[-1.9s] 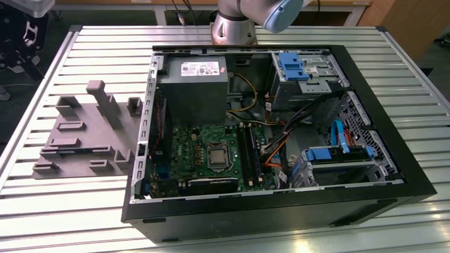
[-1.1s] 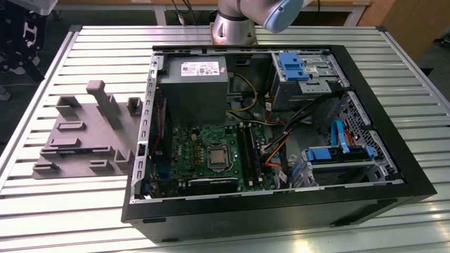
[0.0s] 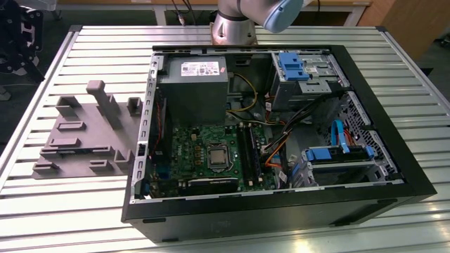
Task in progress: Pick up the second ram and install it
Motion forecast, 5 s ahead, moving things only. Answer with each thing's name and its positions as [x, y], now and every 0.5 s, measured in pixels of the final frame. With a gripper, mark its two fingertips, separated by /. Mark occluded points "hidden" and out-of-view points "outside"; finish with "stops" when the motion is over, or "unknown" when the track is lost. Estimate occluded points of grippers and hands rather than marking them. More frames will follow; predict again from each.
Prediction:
gripper: [41, 86]/[41, 87] [41, 87]/[41, 87] [41, 87]/[40, 87] [41, 87]/[40, 87] [41, 87]/[40, 88] [42, 90]/[42, 90] [44, 93]/[44, 93] [45, 95]/[45, 95] [46, 96]/[44, 100] [49, 95]/[42, 109] [52, 97]/[44, 114]

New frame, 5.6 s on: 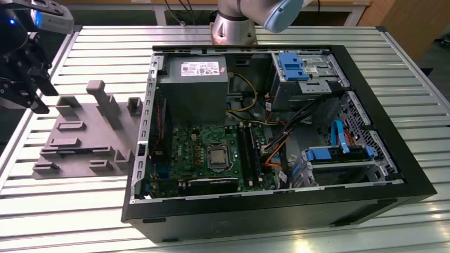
gripper: [55, 101]/[48, 118] [58, 104]/[51, 121] [60, 107]/[53, 123] [61, 108]/[54, 125] [61, 109]/[55, 125] [61, 111]/[55, 128] [63, 115]/[56, 131] [65, 118]/[59, 134] stops

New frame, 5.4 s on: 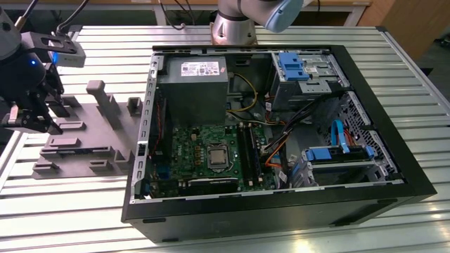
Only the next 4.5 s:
gripper: [67, 120]/[61, 137] [68, 123]/[62, 139] [67, 125]/[61, 141] [66, 129]/[60, 146] [66, 129]/[60, 146] [66, 130]/[60, 146] [66, 130]/[61, 146] [66, 130]/[61, 146] [67, 133]/[61, 149] [69, 136]/[63, 152]

